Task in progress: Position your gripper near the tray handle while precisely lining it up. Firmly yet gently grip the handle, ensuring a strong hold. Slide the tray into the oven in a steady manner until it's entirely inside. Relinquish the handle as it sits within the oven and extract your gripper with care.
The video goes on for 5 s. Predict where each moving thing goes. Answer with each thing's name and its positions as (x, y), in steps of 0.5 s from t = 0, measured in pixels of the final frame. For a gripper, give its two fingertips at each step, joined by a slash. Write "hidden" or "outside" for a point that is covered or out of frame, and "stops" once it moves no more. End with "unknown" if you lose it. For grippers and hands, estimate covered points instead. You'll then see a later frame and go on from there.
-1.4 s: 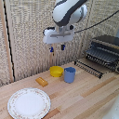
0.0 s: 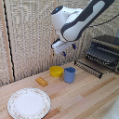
metal oven tray: (102, 55) (102, 55) (102, 55) (102, 55) (102, 55) (102, 55) (102, 55) (102, 55) (103, 55) (104, 54) (107, 53)
gripper: (74, 48)/(65, 54) (79, 48)/(72, 55) (85, 49)/(79, 57) (91, 50)/(86, 59) (97, 50)/(93, 58) (100, 50)/(95, 58) (99, 53)/(95, 60) (98, 56)/(95, 61) (97, 59)/(97, 60) (98, 58)/(98, 59) (101, 56)/(100, 57)

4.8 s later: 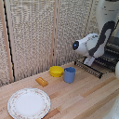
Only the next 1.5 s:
metal oven tray: (106, 53) (108, 52) (110, 51) (111, 51)
gripper: (100, 56)/(100, 57) (102, 56)/(102, 56) (106, 55)/(106, 55) (106, 53)/(104, 56)

